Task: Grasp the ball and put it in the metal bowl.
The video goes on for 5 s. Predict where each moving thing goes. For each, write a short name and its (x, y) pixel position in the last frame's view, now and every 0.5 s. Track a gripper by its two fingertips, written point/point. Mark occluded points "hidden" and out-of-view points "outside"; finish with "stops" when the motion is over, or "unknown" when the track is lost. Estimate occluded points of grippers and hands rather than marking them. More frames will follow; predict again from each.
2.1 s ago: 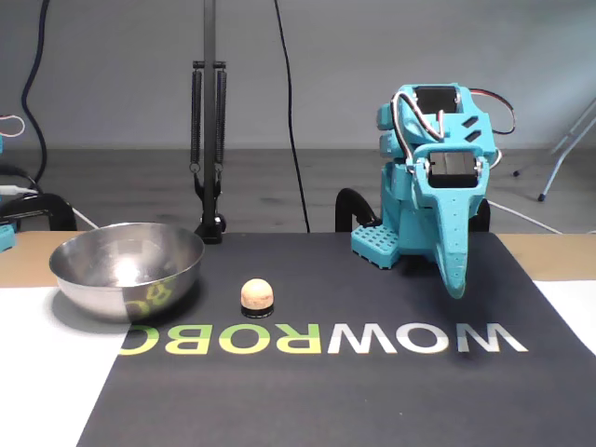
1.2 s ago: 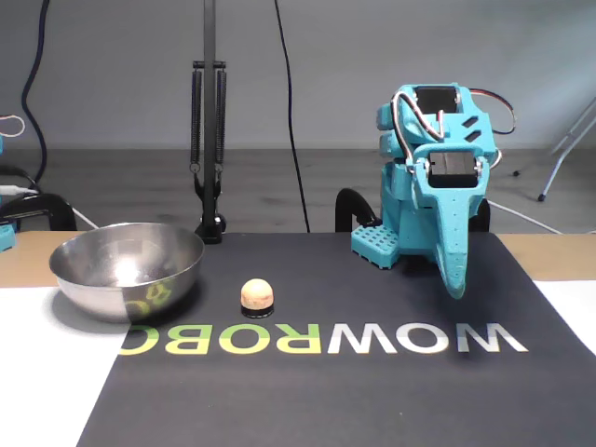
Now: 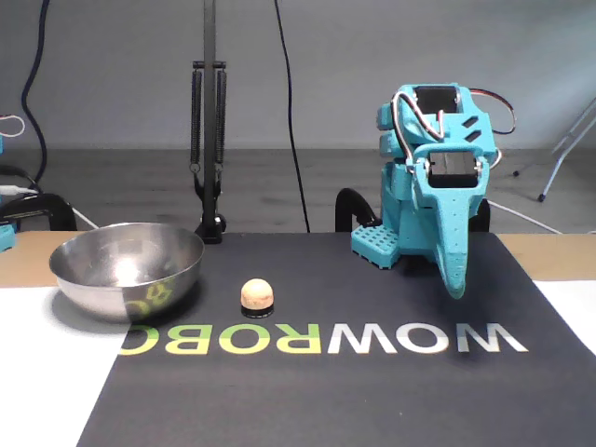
gripper: (457, 289)/(457, 289) (457, 289)/(457, 289) (457, 289)/(457, 289) (457, 289)/(457, 289) (457, 275)/(457, 275) (457, 235)/(457, 235) (459, 188)/(459, 188) (456, 233)/(456, 233) (453, 255)/(453, 255) (451, 256)/(451, 256) (443, 261)/(443, 261)

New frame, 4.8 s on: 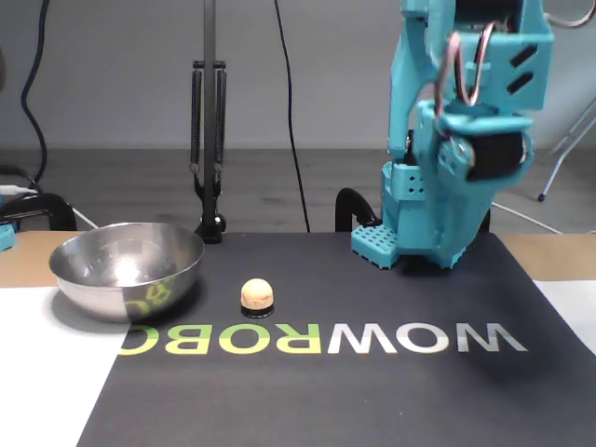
gripper: (447, 257)/(447, 257) (440, 262)/(440, 262) (428, 262)/(428, 263) (418, 261)/(418, 261) (406, 247)/(406, 247) (369, 240)/(369, 240) (332, 233)/(332, 233) (299, 233)/(299, 233) (281, 255)/(313, 263) (278, 255)/(312, 264) (279, 254)/(333, 269)

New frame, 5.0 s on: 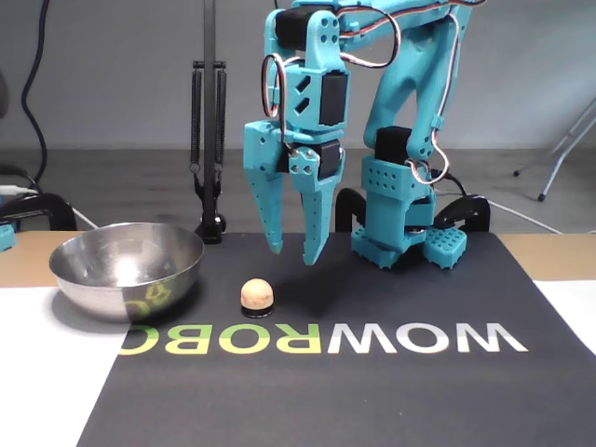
gripper: (279, 254)/(333, 269) (261, 267)/(314, 284) (254, 277)/(305, 296) (252, 276)/(302, 295) (252, 274)/(310, 296) (249, 272)/(306, 294) (248, 282)/(304, 305) (245, 289)/(302, 313) (247, 304)/(303, 327) stops

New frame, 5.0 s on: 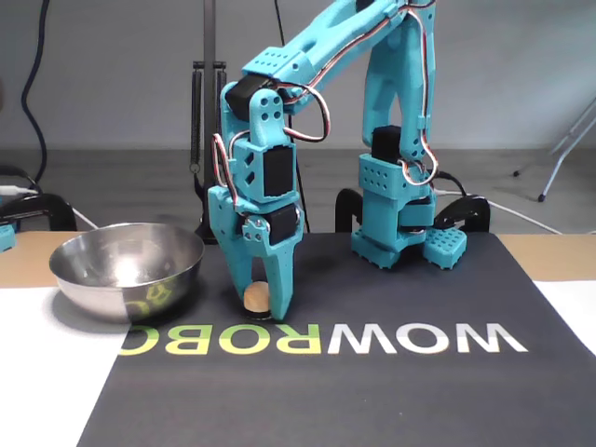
tan ball with black base: (259, 300) (255, 297) (251, 293) (244, 273) (249, 219) (244, 188) (222, 191) (194, 193) (169, 202) (150, 220) (141, 235)
gripper: (248, 305)/(304, 328) (249, 308)/(291, 325) (247, 306)/(287, 323) (230, 287)/(269, 306) (251, 237)/(291, 251) (247, 196)/(282, 209) (230, 195)/(242, 213) (199, 203)/(179, 222) (174, 210)/(129, 224) (161, 230)/(110, 244) (152, 245)/(101, 260)

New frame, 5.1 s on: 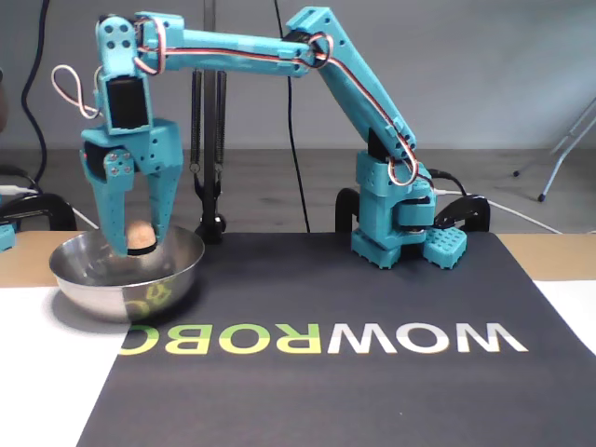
tan ball with black base: (140, 237) (140, 242) (140, 242) (139, 248) (144, 289) stops
gripper: (151, 247)/(100, 263) (151, 252)/(100, 268) (151, 252)/(100, 269) (151, 251)/(92, 270) (151, 251)/(85, 271) (151, 251)/(88, 271) (150, 250)/(150, 250) (152, 254)/(152, 254) (179, 229)/(179, 229) (253, 202)/(253, 202) (354, 216)/(354, 216)

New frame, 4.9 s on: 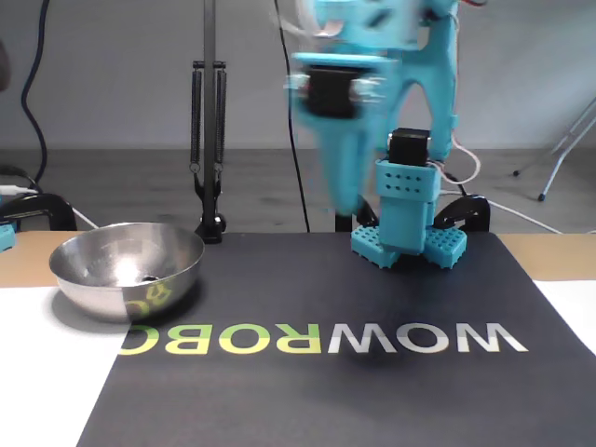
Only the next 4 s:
gripper: (334, 213)/(334, 213) (427, 223)/(427, 223) (481, 228)/(481, 228) (482, 264)/(482, 264) (476, 266)/(476, 266) (473, 263)/(473, 263) (470, 265)/(470, 265) (460, 287)/(460, 287) (460, 287)/(460, 287)

